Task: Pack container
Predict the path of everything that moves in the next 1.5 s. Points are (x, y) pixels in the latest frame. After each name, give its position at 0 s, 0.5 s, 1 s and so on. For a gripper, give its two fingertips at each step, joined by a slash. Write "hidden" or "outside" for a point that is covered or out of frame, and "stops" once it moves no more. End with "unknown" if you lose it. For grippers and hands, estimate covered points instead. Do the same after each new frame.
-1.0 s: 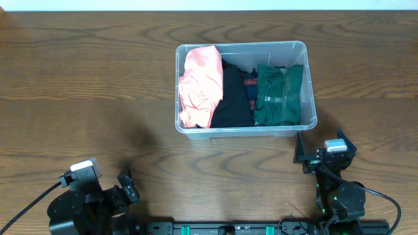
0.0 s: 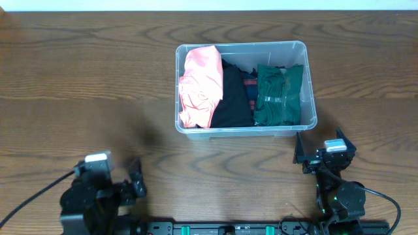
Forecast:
robot's left gripper: (58, 156)/(94, 133) (77, 138)/(106, 121) stops

